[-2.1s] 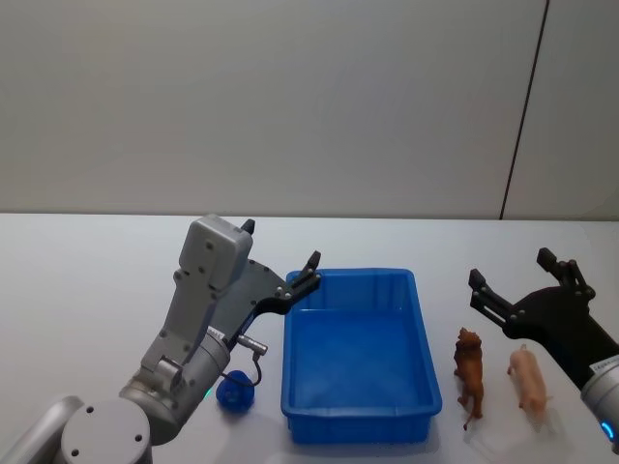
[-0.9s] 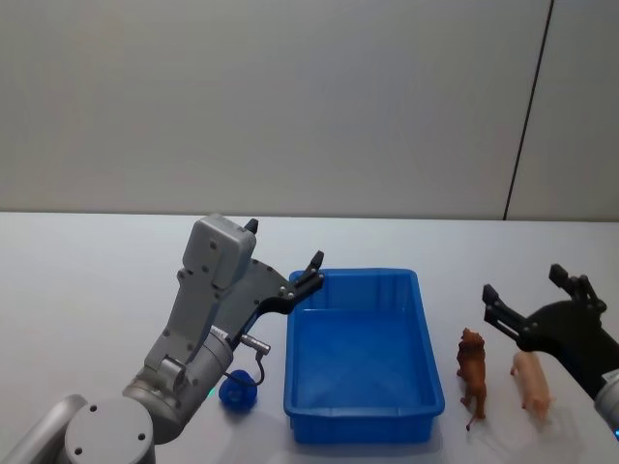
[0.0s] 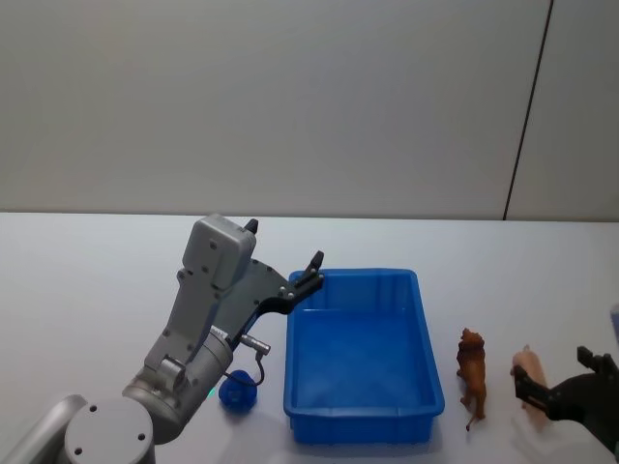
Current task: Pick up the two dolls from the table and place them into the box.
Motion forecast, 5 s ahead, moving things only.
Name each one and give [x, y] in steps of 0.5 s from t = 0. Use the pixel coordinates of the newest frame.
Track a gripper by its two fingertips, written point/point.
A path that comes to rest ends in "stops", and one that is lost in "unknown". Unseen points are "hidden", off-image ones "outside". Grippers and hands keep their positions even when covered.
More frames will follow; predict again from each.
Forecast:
pink toy pig: [531, 383] [528, 383] [528, 383] [527, 375] [515, 337] [469, 292] [408, 328] [381, 377] stops
robot's right gripper: [513, 374]/[572, 355] [506, 388]/[563, 371] [504, 399]/[552, 385] [516, 394]/[539, 388] [509, 354]/[529, 347] [462, 309]/[482, 299] [398, 335]/[416, 323] [367, 357]/[407, 330] [406, 344]/[457, 318] [439, 351]/[492, 329] [449, 370]/[501, 352]

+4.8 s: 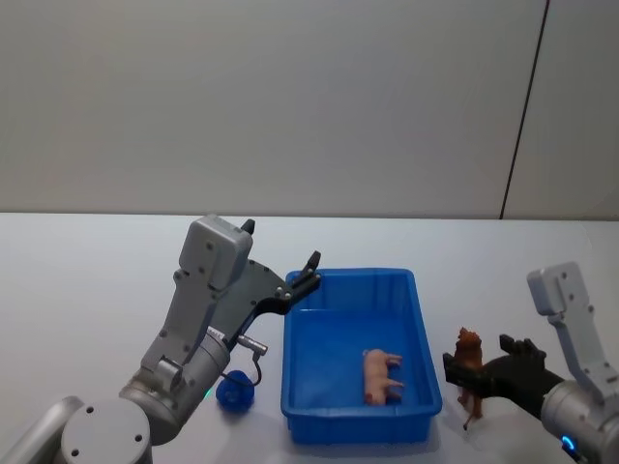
brown toy lion: [469, 372] [469, 372] [473, 369] [471, 341] [451, 292] [397, 333] [369, 334] [364, 334] stops
robot's left gripper: [250, 224]/[312, 254] [250, 224]/[312, 254] [250, 224]/[312, 254] [250, 224]/[312, 254] [250, 224]/[312, 254] [250, 224]/[312, 254] [250, 224]/[312, 254] [250, 224]/[312, 254] [249, 224]/[310, 255] [220, 246]/[281, 277] [199, 301]/[257, 330]
robot's right gripper: [446, 363]/[498, 344] [450, 381]/[500, 364] [458, 382]/[486, 372] [464, 357]/[482, 351] [446, 299]/[465, 292] [391, 302]/[410, 292] [356, 336]/[395, 313] [408, 317]/[458, 292] [454, 301]/[505, 278] [467, 297]/[519, 274] [471, 296]/[523, 273]

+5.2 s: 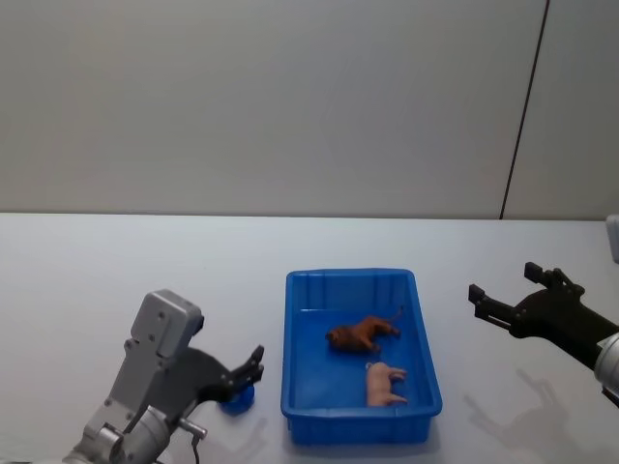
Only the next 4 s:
round blue toy: [235, 392] [235, 392] [235, 392] [237, 390] [238, 385] [238, 364] [266, 346] [294, 329] [310, 318]
robot's left gripper: [199, 319]/[256, 348] [205, 356]/[257, 386] [207, 364]/[256, 395] [215, 363]/[258, 393] [228, 372]/[252, 389] [224, 344]/[242, 358] [237, 277]/[252, 289] [302, 237]/[323, 254] [320, 216]/[367, 252]

